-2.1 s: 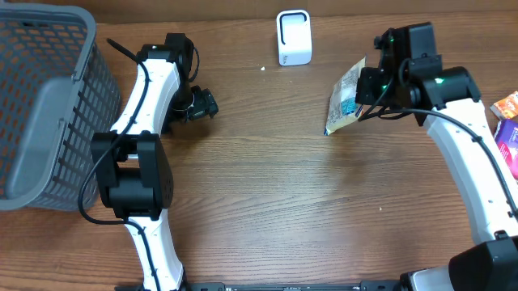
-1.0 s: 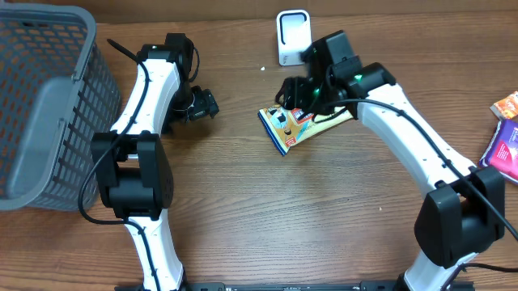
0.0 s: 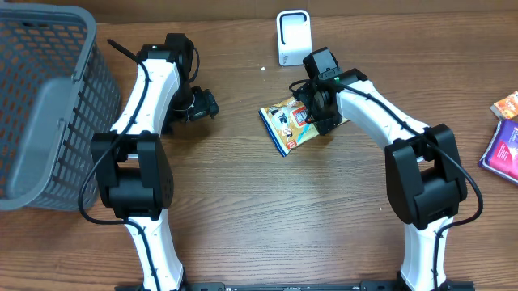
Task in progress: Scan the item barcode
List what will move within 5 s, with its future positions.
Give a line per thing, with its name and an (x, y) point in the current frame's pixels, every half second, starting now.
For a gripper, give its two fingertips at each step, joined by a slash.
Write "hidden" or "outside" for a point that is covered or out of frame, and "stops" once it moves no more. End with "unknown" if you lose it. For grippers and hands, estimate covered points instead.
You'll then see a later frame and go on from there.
yellow snack bag with blue edge: (303, 123) (305, 128) (308, 123) (301, 94) (292, 40) (298, 24) (325, 23) (500, 83) hidden hidden hidden
robot's right gripper: (301, 101)/(319, 125) (307, 113)/(323, 136) (316, 123)/(320, 128) (308, 80)/(308, 80) (305, 32)/(305, 32) (308, 22)/(308, 22) (359, 11)/(359, 11) outside outside outside (515, 80)/outside

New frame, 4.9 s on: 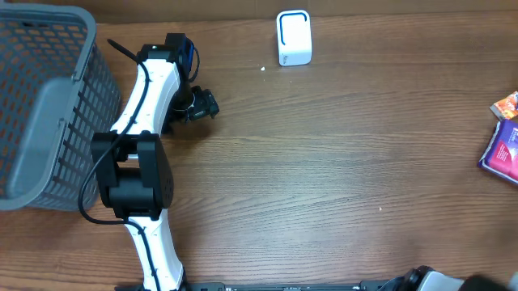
robot's left gripper: (175, 132)/(209, 118) (177, 121)/(210, 106) stops
robot's right gripper: outside (438, 120)/(469, 152) (414, 151)/(450, 183) (414, 143)/(451, 173) (380, 140)/(415, 153) (371, 162)/(404, 162) (372, 169)/(406, 164) (386, 163)/(422, 163) (391, 162)/(431, 163) stops

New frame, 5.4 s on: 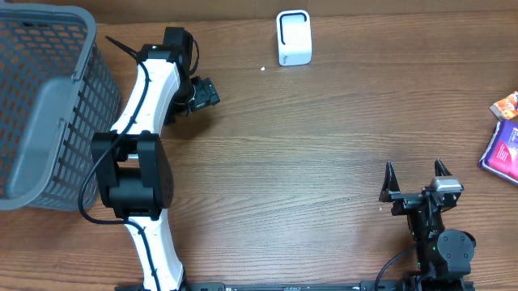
robot's left gripper: (177, 121)/(210, 105) (177, 121)/(210, 105) (177, 121)/(210, 106) (173, 107)/(208, 91) (169, 95)/(211, 86) (173, 134)/(215, 135) (176, 160)/(217, 165) (172, 170)/(213, 174) (162, 170)/(203, 172) (155, 171)/(198, 171) (143, 174)/(186, 169)

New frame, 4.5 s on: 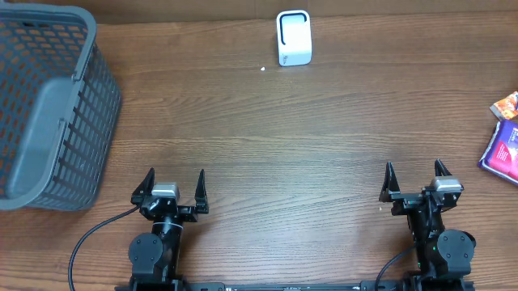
robot's left gripper: (155, 171)/(198, 171) (143, 174)/(186, 169) stops

